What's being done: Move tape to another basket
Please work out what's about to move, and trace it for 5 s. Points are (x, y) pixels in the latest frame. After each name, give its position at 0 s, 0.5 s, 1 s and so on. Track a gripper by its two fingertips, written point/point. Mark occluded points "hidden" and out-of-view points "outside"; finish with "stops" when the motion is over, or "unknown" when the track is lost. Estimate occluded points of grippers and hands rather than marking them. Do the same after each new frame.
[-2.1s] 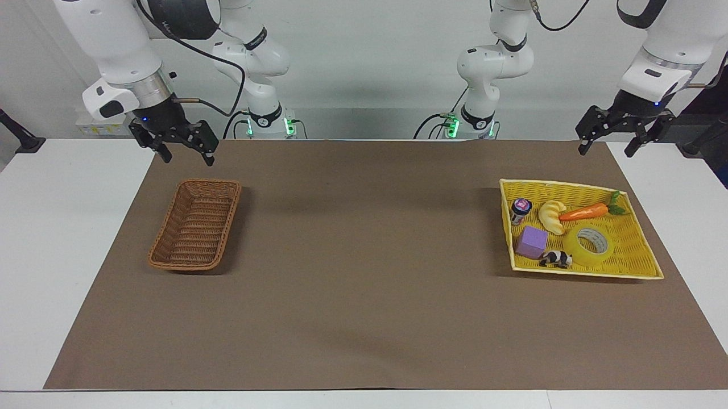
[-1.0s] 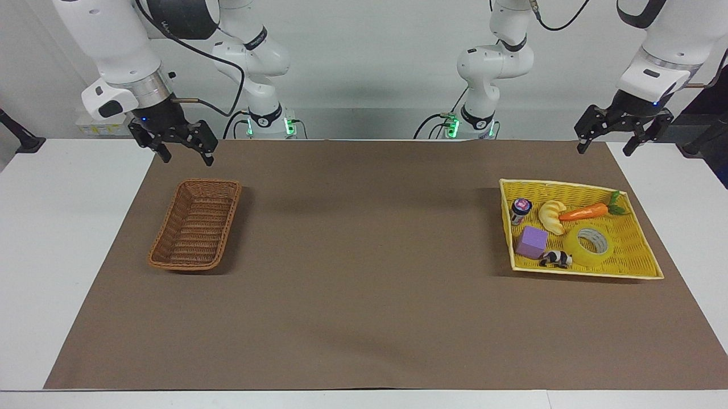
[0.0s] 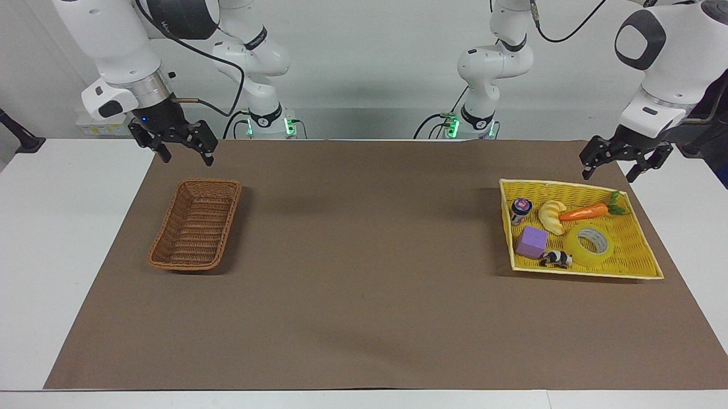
yellow tape roll: (588, 244) (588, 244) (588, 244) (588, 244) (588, 245) (590, 250) (589, 249) (538, 250) (490, 245) (413, 226) (383, 213)
robot's left gripper: (590, 181)/(631, 183) (598, 196)/(637, 200) (590, 223)/(627, 228) (598, 247)/(633, 250) (591, 249)/(620, 252) (603, 252)/(611, 253) (610, 251)/(619, 252) (554, 254)/(563, 256) (470, 245)/(478, 246) (428, 231)/(435, 232) (395, 217)/(402, 218)
robot's right gripper: (169, 160)/(209, 163) (169, 160)/(209, 163) (169, 160)/(209, 163) (169, 160)/(209, 163) (177, 152)/(217, 154) (183, 145)/(223, 146) (207, 140)/(244, 136) (238, 150)/(270, 139) (277, 172)/(300, 157) (323, 181)/(342, 166) (347, 197)/(367, 184)

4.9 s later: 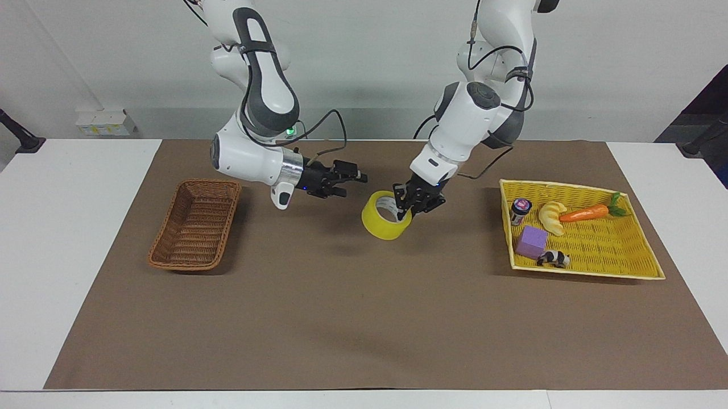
yellow tape roll: (386, 215) (369, 200) (369, 200) (368, 201) (360, 206) (338, 213) (297, 209) (263, 205) (226, 209) (209, 215) (202, 218)
robot's left gripper: (400, 220)/(407, 221) (381, 204)/(388, 206) (380, 202)/(387, 203) (381, 204)/(405, 207) (433, 217)/(466, 220) (509, 215)/(547, 219) (544, 171)/(587, 174) (546, 150)/(589, 154) (549, 133)/(592, 136) stops
robot's right gripper: (346, 194)/(365, 181) (347, 209)/(366, 198) (363, 206)/(372, 201) (369, 204)/(369, 204) (363, 207)/(363, 207) (338, 216)/(338, 216) (298, 212)/(298, 212) (246, 206)/(246, 206) (216, 208)/(216, 208) (201, 217)/(201, 217) (193, 217)/(203, 215)

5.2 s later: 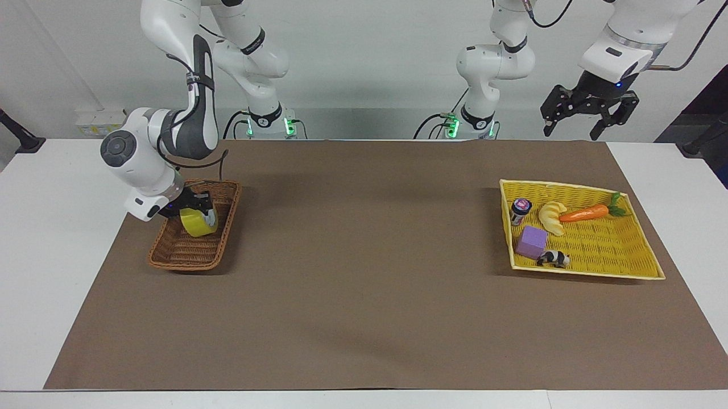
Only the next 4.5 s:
robot's right gripper: (187, 216)/(208, 212) (181, 213)/(213, 207) (172, 213)/(205, 206) (171, 211)/(208, 203) (212, 199)/(250, 196) (193, 194)/(232, 194) (179, 167)/(220, 166) (181, 164)/(223, 163) stops

